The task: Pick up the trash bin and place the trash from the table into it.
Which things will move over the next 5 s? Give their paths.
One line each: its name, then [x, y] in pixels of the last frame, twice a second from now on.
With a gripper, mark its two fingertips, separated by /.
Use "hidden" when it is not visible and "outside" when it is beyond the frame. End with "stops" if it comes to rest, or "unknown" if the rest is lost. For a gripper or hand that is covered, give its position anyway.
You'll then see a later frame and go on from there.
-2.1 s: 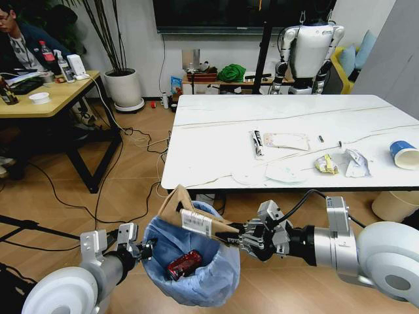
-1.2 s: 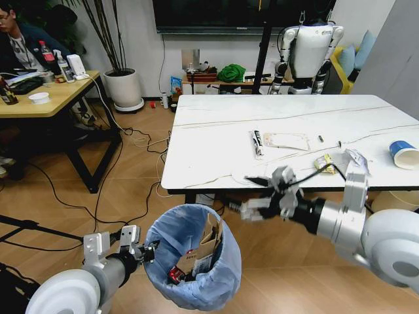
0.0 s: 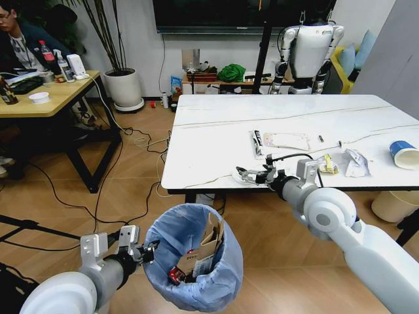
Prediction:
white cup lid: [247, 175] [247, 175] [247, 175] [245, 173] [244, 163] [219, 180] [197, 197] [177, 212] [175, 236] [177, 243] [176, 242]
robot's right gripper: [261, 166]/[239, 168] [257, 168]/[235, 170] [256, 171]/[234, 174] [251, 171]/[239, 173] [248, 158]/[238, 160] [225, 168]/[216, 172] [204, 186]/[196, 191] [183, 210]/[174, 219] [191, 208]/[169, 229] [202, 190]/[179, 209] [257, 148]/[233, 153]

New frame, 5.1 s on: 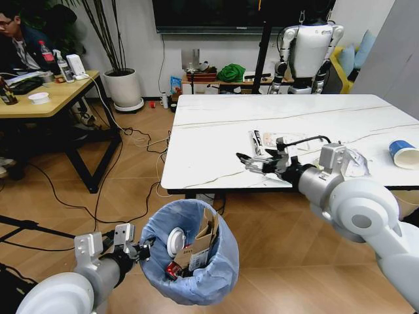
red soda can: [182, 262] [179, 260] [179, 260] [179, 260] [177, 261] [175, 263] [174, 264] [176, 262] [177, 260] [176, 260] [177, 263]
crumpled yellow wrapper: [326, 165] hidden hidden [299, 164] [294, 164] [286, 165] [280, 165] [280, 163] [279, 159] [256, 156] [218, 172]
pale blue face mask: [285, 173] [285, 173] [273, 173] [261, 173] [252, 173] [244, 173] [238, 173] stops
slim black and white package: [257, 144] [257, 144] [247, 144] [237, 144] [229, 145] [222, 145] [217, 145] stops
flat white and pink pouch: [287, 141] [287, 141] [277, 141] [267, 141] [259, 141] [252, 141] [247, 141] stops
robot's right gripper: [265, 150]/[241, 154] [296, 143]/[269, 147] [318, 151]/[290, 151] [326, 155]/[296, 155] [320, 158]/[291, 158] [302, 154]/[276, 155] [292, 155]/[268, 155] [290, 163]/[274, 162] [283, 162]/[280, 162] [261, 150]/[261, 150] [219, 175]/[219, 176]

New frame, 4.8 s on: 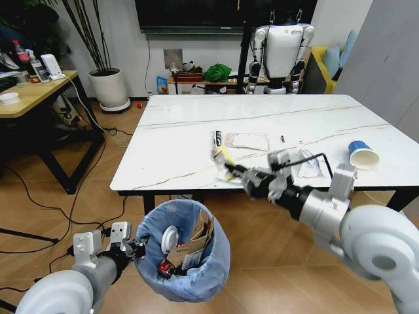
trash bin with blue liner: [183, 251] [190, 258] [197, 258] [196, 258] [193, 257] [191, 256] [191, 255] [191, 253] stops
brown cardboard piece: [193, 242] [200, 249] [206, 249] [205, 249] [203, 248] [200, 247] [201, 246] [201, 245] stops
red soda can: [175, 261] [181, 267] [188, 266] [188, 266] [185, 265] [182, 265] [183, 263] [183, 262] stops
white cup lid: [170, 240] [177, 247] [184, 246] [184, 245] [181, 245] [178, 244] [179, 242] stops
crumpled yellow wrapper: [224, 163] [209, 186] [194, 211] [189, 224] [186, 234] [183, 245] [184, 243] stops
pale blue face mask: [238, 173] [238, 173] [238, 173] [238, 173] [238, 173] [238, 173] [238, 174] [235, 175] [232, 169] [208, 166] [177, 203]
robot's left gripper: [148, 237]/[148, 237] [156, 243]/[156, 243] [163, 241]/[163, 241] [167, 242]/[168, 242] [160, 243]/[160, 243] [156, 240]/[157, 240] [157, 239]/[157, 239] stops
robot's right gripper: [228, 165]/[228, 165] [212, 188]/[212, 188] [198, 215]/[197, 216] [204, 214]/[191, 227] [237, 171]/[214, 184] [248, 136]/[224, 141] [245, 162]/[223, 168] [244, 175]/[231, 178] [239, 174]/[237, 174] [215, 169]/[215, 169] [187, 205]/[185, 207]

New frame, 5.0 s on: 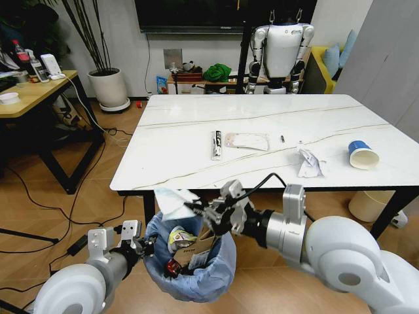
pale blue face mask: [177, 203] [179, 222] [182, 240] [184, 258] [184, 257] [184, 257] [183, 256] [183, 256] stops
slim black and white package: [217, 145] [217, 145] [217, 145] [217, 145] [217, 145] [217, 145] [216, 144] [212, 136] [203, 127] [178, 161] [177, 189]
robot's right gripper: [187, 205]/[185, 207] [190, 212]/[175, 226] [204, 190]/[180, 210] [231, 136]/[208, 138] [226, 135]/[203, 134] [223, 147]/[202, 147] [219, 149]/[209, 150] [215, 142]/[215, 142] [208, 135]/[208, 135] [194, 170]/[194, 170] [204, 210]/[204, 211]

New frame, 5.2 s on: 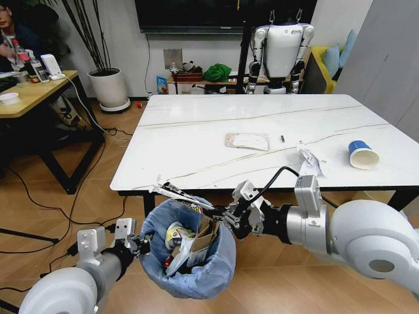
crumpled yellow wrapper: [180, 236] [180, 237] [180, 235] [178, 235] [178, 234] [179, 234] [179, 233] [179, 232] [179, 230] stops
slim black and white package: [183, 198] [184, 200] [184, 227] [182, 239] [182, 238] [182, 238] [182, 237] [183, 236] [183, 234] stops
flat white and pink pouch: [247, 141] [247, 141] [247, 141] [247, 141] [247, 141] [247, 141] [247, 141] [247, 141] [248, 140] [241, 127] [211, 130]
robot's right gripper: [206, 211]/[206, 212] [208, 208]/[203, 214] [212, 197]/[196, 217] [233, 148]/[209, 154] [276, 138]/[256, 131] [274, 143]/[257, 132] [269, 143]/[253, 133] [261, 141]/[253, 136] [258, 138]/[258, 138] [254, 123]/[254, 123] [227, 118]/[227, 117]

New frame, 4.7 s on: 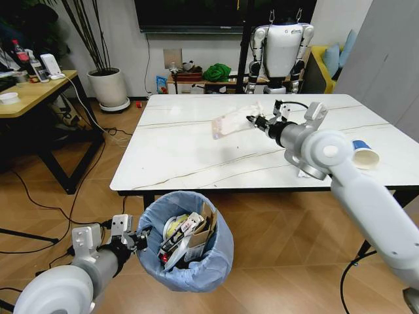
flat white and pink pouch: [238, 121] [192, 136] [179, 176] [165, 215] [167, 219] [170, 223] [168, 223] [167, 222] [167, 218] [170, 211] [179, 213]
robot's right gripper: [247, 116]/[247, 116] [208, 130]/[208, 130] [176, 182]/[176, 182] [181, 202]/[178, 204] [196, 189]/[177, 203] [205, 179]/[181, 196] [203, 194]/[178, 204] [194, 198]/[178, 204] [186, 200]/[185, 200] [185, 195]/[185, 195] [191, 200]/[191, 200]

